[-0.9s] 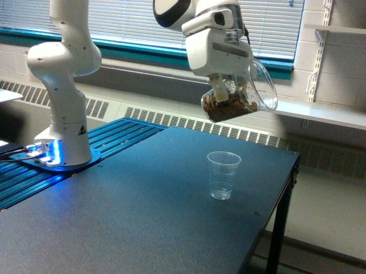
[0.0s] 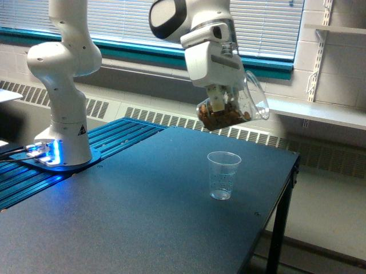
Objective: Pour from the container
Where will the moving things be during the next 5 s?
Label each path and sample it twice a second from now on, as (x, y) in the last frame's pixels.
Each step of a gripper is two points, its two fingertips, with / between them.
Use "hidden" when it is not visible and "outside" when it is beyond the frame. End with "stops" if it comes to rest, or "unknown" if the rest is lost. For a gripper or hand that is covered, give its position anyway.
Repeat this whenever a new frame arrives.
clear plastic container: (234, 103) (223, 105) (217, 106) (209, 109) (201, 112) (198, 115) (198, 119) (198, 123) (199, 126) stops
brown almonds: (221, 115) (212, 117) (207, 117) (199, 119) (191, 121) (190, 124) (191, 128) (192, 131) (193, 133) (196, 133) (201, 141)
gripper: (227, 114)/(229, 114) (217, 115)/(218, 115) (213, 116)/(213, 116) (206, 115)/(206, 115) (194, 120)/(194, 120) (196, 119)/(195, 119) (194, 125)/(194, 125) (195, 129)/(194, 129) stops

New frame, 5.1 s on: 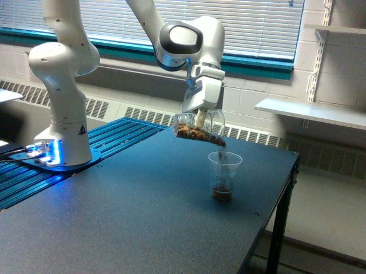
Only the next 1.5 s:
brown almonds: (202, 143) (210, 162) (216, 174) (222, 183)
gripper: (196, 130)/(195, 130) (196, 129)/(195, 129) (199, 125)/(198, 125) (199, 122)/(198, 122)

